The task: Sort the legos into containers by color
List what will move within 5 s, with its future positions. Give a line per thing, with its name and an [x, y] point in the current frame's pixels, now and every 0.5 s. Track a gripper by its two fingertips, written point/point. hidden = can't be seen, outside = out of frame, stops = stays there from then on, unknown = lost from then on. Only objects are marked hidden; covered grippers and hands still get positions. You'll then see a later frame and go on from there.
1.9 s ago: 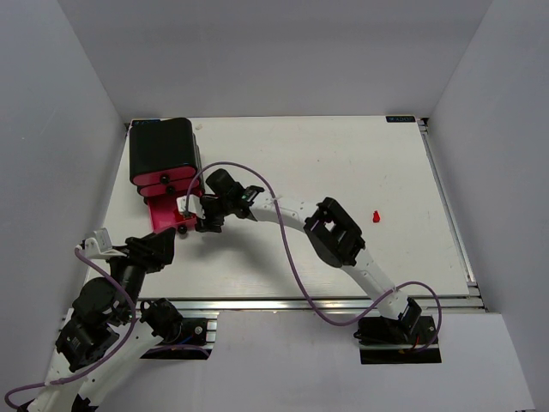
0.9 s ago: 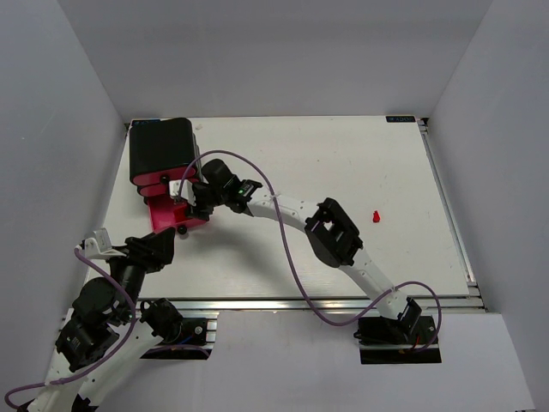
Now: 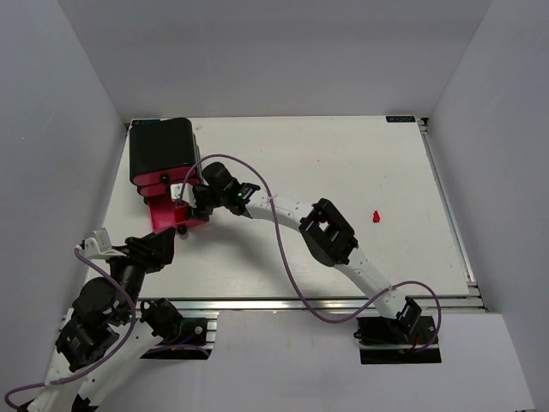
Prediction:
robot's right gripper: [185, 217]/[184, 201] [184, 219]/[181, 204] [185, 220]/[183, 211] [185, 218]/[183, 212] [186, 216]/[186, 216] [186, 210]/[186, 210] [191, 203]/[191, 203] [189, 210]/[189, 210] [188, 206]/[188, 206] [189, 206]/[188, 205] [191, 213]/[188, 207]

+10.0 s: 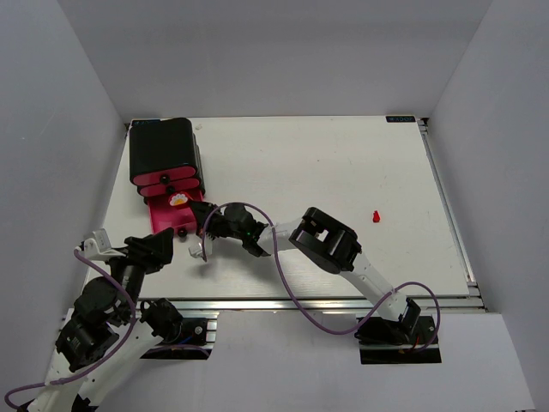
round red lego with flower print: [179, 201] [181, 211] [181, 217] hidden hidden hidden hidden hidden hidden hidden hidden
robot's left gripper: [152, 233]/[170, 227] [152, 234]/[170, 227] [153, 233]/[170, 227] [169, 227]/[190, 218] [177, 222]/[206, 218] [172, 211]/[191, 208] [169, 218]/[193, 215] [167, 216]/[189, 213] [170, 215]/[189, 214] [175, 217]/[187, 216] [165, 204]/[176, 204]
robot's right gripper: [188, 203]/[188, 203] [192, 206]/[185, 201] [195, 203]/[189, 197] [205, 173]/[207, 147] [280, 211]/[281, 191] [305, 221]/[306, 209] [304, 225]/[305, 212] stops

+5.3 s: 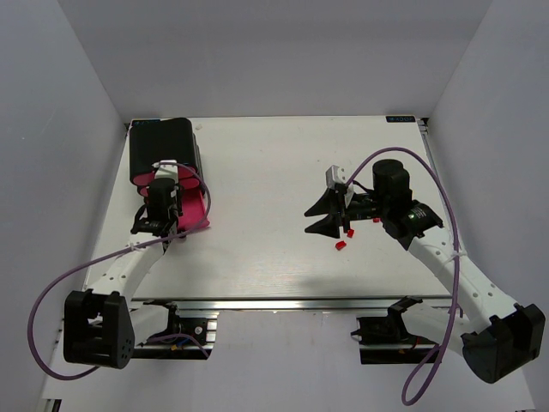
round red lego with flower print: hidden hidden [237, 211] [244, 223] [246, 226] [245, 224] [248, 212] [241, 197] [228, 201] [223, 204] [224, 203]
robot's left gripper: [160, 202]/[171, 201] [200, 195]/[209, 197] [238, 215]/[241, 218] [243, 223]/[244, 227] [244, 225]/[246, 228] [244, 224]/[246, 226] [218, 198]/[237, 209] [210, 198]/[232, 211] [209, 196]/[232, 209] [219, 202]/[231, 209] [208, 199]/[222, 204]
robot's right gripper: [304, 228]/[303, 214] [301, 234]/[300, 212] [281, 222]/[282, 210] [258, 218]/[258, 211] [252, 219]/[251, 212] [248, 222]/[248, 220] [257, 207]/[258, 205] [240, 184]/[244, 185] [228, 200]/[234, 203] [226, 200]/[231, 202] [231, 199]/[243, 203]

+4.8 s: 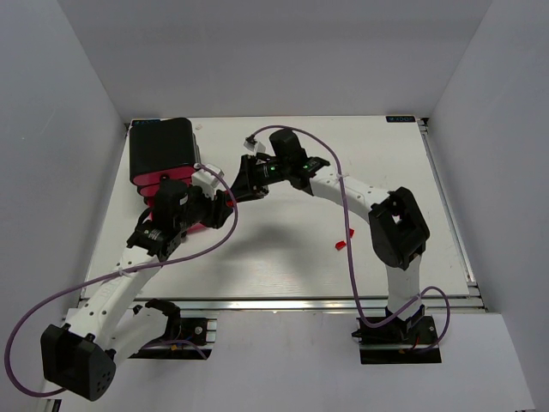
round red lego with flower print: [224, 203] hidden hidden hidden [178, 216] [178, 218] [177, 217] hidden [177, 217] stops
small tapered red lego: hidden hidden [376, 216] [376, 216] [376, 216] [376, 216] [376, 216] [376, 216] [376, 216] [375, 216] [353, 212]
robot's left gripper: [218, 201]/[231, 208] [194, 205]/[209, 206] [178, 217]/[192, 212] [174, 221]/[185, 212] [171, 219]/[180, 208] [169, 218]/[182, 199] [181, 193]/[190, 186] [204, 207]/[225, 211] [190, 209]/[213, 213] stops
robot's right gripper: [226, 199]/[231, 201] [261, 191]/[275, 191] [304, 181]/[304, 181] [319, 177]/[319, 177] [330, 176]/[330, 175] [335, 177]/[334, 173] [334, 157]/[339, 153] [354, 205]/[362, 200] [366, 212]/[383, 209] [372, 218]/[383, 216] [358, 205]/[358, 205]

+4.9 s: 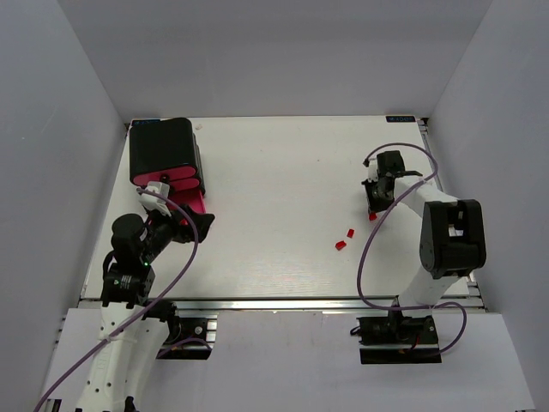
small tapered red lego: [372, 215] [263, 201] [207, 204] [191, 218] hidden hidden hidden [192, 220] [192, 220] [192, 220] hidden
robot's left gripper: [188, 210]/[213, 215] [186, 207]/[211, 217] [180, 207]/[206, 216] [179, 207]/[205, 216] [213, 210]/[214, 210] [261, 225]/[274, 227] [314, 229]/[332, 232] [329, 238]/[347, 251] [340, 241]/[349, 249] [334, 244]/[334, 244] [241, 198]/[243, 198]
robot's right gripper: [371, 211]/[371, 211] [242, 168]/[243, 168] [196, 198]/[197, 197] [189, 208]/[195, 199] [233, 182]/[233, 182] [332, 196]/[337, 193] [374, 183]/[374, 183] [376, 182]/[376, 182] [375, 183]/[376, 183] [371, 184]/[377, 182] [362, 188]/[376, 184]

